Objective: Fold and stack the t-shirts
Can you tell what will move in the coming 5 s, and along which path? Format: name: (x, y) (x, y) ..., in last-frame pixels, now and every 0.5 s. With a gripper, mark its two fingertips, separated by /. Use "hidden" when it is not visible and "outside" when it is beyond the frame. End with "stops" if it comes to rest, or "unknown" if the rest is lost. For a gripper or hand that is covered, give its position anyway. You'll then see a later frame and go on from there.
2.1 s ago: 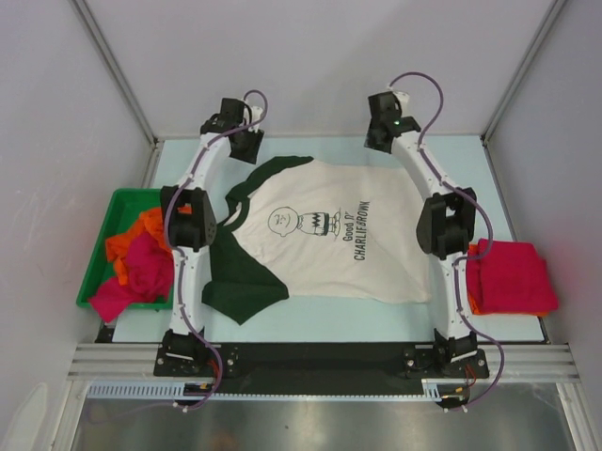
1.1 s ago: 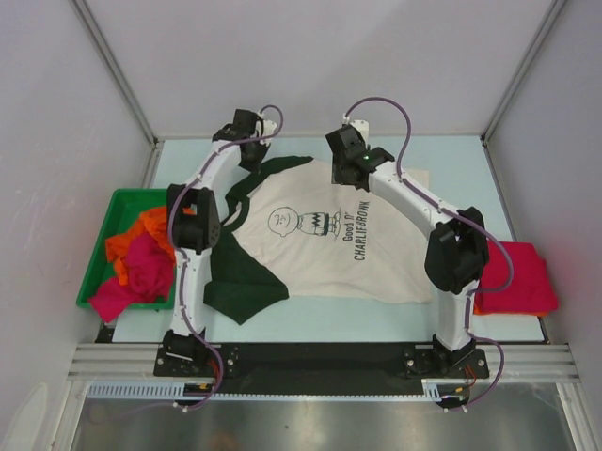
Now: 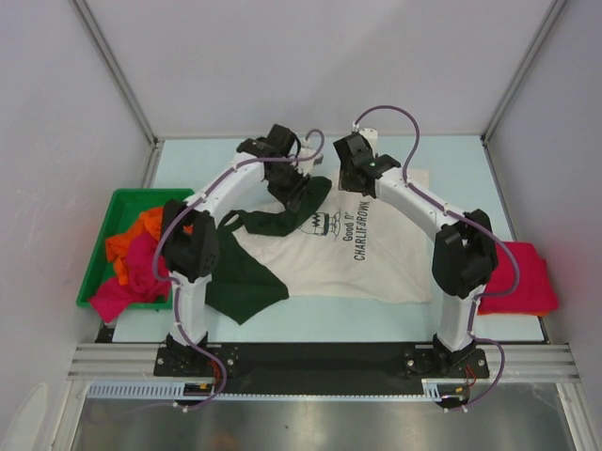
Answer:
cream t-shirt with dark green sleeves: (320, 242) (320, 242) (320, 242) (320, 242) (320, 242) (320, 242) (317, 236) (312, 235) stops
robot's left gripper: (288, 202)/(296, 209) (279, 178)/(291, 183) (284, 191)/(289, 193) (285, 194)/(287, 195) (281, 185)/(294, 190) (287, 194)/(287, 194) (267, 157)/(267, 157) (228, 135)/(228, 135) (216, 142)/(242, 151) (223, 140)/(252, 147) (227, 176)/(254, 182)
robot's right gripper: (349, 184)/(362, 185) (353, 186)/(367, 187) (355, 188)/(369, 189) (355, 188)/(369, 190) (356, 194)/(370, 195) (358, 194)/(371, 195) (358, 197)/(371, 199) (358, 200)/(372, 201) (361, 197)/(376, 199) (378, 173)/(394, 177) (375, 173)/(390, 176)

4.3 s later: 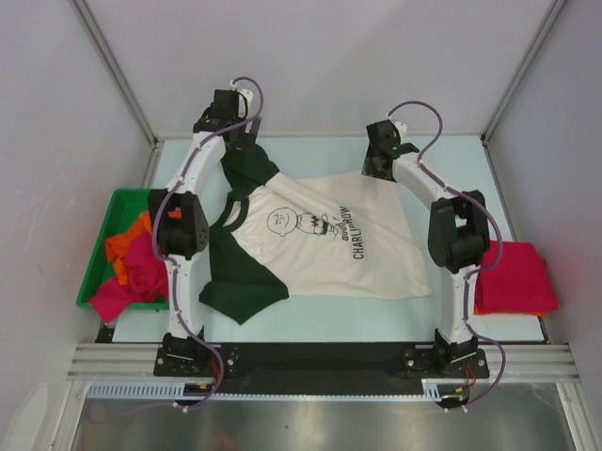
cream t-shirt with dark green sleeves: (309, 237) (309, 237) (309, 236) (312, 234) (319, 229) (324, 226) (327, 225) (327, 225) (327, 225) (320, 224) (312, 222)
robot's left gripper: (219, 138)/(247, 146) (225, 161)/(253, 168) (228, 179)/(255, 185) (227, 180)/(254, 186) (226, 181)/(253, 187) (227, 183)/(254, 189) (237, 177)/(260, 183) (265, 174)/(269, 175) (270, 185)/(275, 187) (253, 185)/(257, 186) (235, 182)/(245, 185)
robot's right gripper: (371, 174)/(387, 177) (375, 171)/(391, 175) (383, 176)/(387, 177) (397, 175)/(397, 175) (424, 172)/(424, 172) (425, 166)/(435, 171) (372, 142)/(395, 147) (368, 193)/(373, 194) (365, 193)/(371, 194) (367, 186)/(374, 187) (368, 193)/(375, 194)

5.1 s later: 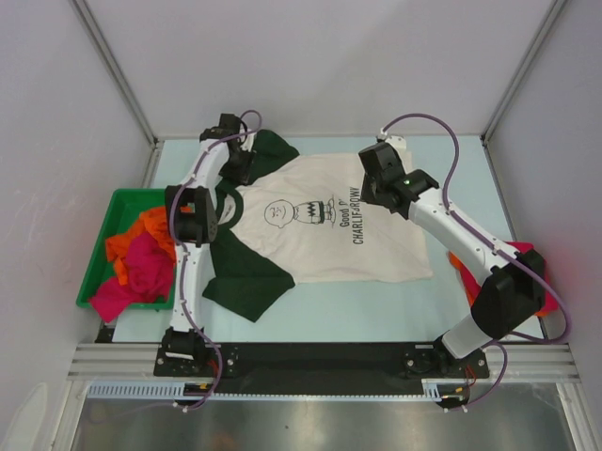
robot's left gripper: (232, 181)/(245, 185) (207, 172)/(229, 175) (196, 226)/(218, 232) (201, 230)/(222, 237) (193, 246)/(211, 257) (182, 211)/(207, 213) (191, 221)/(218, 221) (193, 221)/(223, 222) (191, 220)/(222, 221) stops
robot's right gripper: (367, 194)/(376, 195) (374, 205)/(397, 209) (372, 226)/(395, 229) (356, 231)/(377, 233) (352, 238)/(373, 238) (348, 238)/(369, 240) (358, 241)/(380, 244) (360, 243)/(383, 247) (369, 228)/(393, 230) (381, 220)/(407, 221) (390, 230)/(416, 230)

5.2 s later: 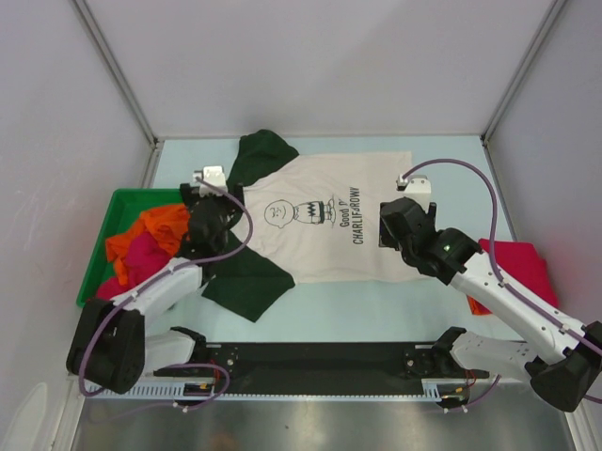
robot's left gripper: (199, 187)/(233, 185) (219, 238)/(249, 226) (235, 261)/(269, 257) (234, 265)/(265, 261) (242, 307)/(253, 304) (219, 297)/(227, 290) (207, 293)/(214, 285) (213, 300)/(219, 293) (216, 297)/(219, 294) (221, 293)/(221, 293) (220, 280)/(220, 280)
robot's right gripper: (388, 229)/(414, 229) (389, 231)/(415, 231) (386, 230)/(413, 231) (387, 233)/(413, 233) (385, 236)/(411, 236) (385, 242)/(410, 242) (385, 243)/(410, 243) (385, 244)/(410, 243) (383, 244)/(408, 244) (386, 244)/(411, 245) (416, 250)/(432, 257)

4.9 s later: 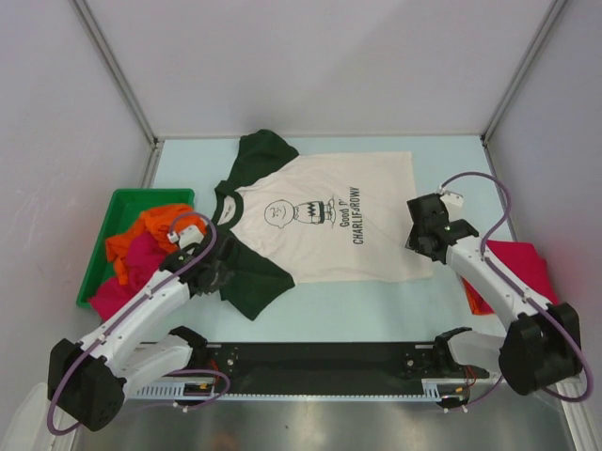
robot's left gripper: (219, 281)/(219, 281) (224, 280)/(224, 280) (227, 280)/(227, 280) (228, 280)/(228, 280) (228, 280)/(228, 280) (230, 281)/(230, 281) (223, 283)/(223, 283) (214, 282)/(214, 282) (226, 265)/(226, 265) (210, 242)/(210, 242) (204, 231)/(204, 231)
robot's right gripper: (417, 247)/(434, 253) (414, 267)/(427, 274) (420, 274)/(434, 282) (418, 277)/(432, 284) (423, 277)/(423, 277) (416, 274)/(416, 274) (418, 269)/(418, 269) (431, 266)/(431, 266) (428, 261)/(428, 261) (440, 259)/(440, 259) (440, 254)/(440, 254)

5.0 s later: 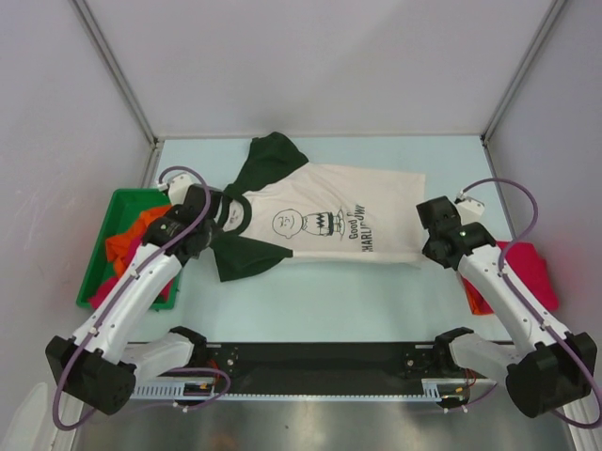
robot's left gripper: (204, 231)/(204, 231) (204, 210)/(204, 210) (211, 195)/(211, 195) (220, 192)/(220, 192) (225, 183)/(225, 183) (230, 181)/(230, 181) (220, 176)/(236, 169) (251, 219)/(263, 216) (257, 236)/(267, 233) (251, 243)/(260, 240) (247, 242)/(255, 239)
robot's right gripper: (440, 254)/(440, 254) (432, 243)/(432, 243) (431, 235)/(431, 235) (425, 229)/(425, 229) (420, 217)/(420, 217) (417, 214)/(417, 214) (411, 190)/(433, 200) (395, 246)/(411, 252) (392, 249)/(406, 255) (397, 245)/(410, 253) (403, 246)/(417, 253)

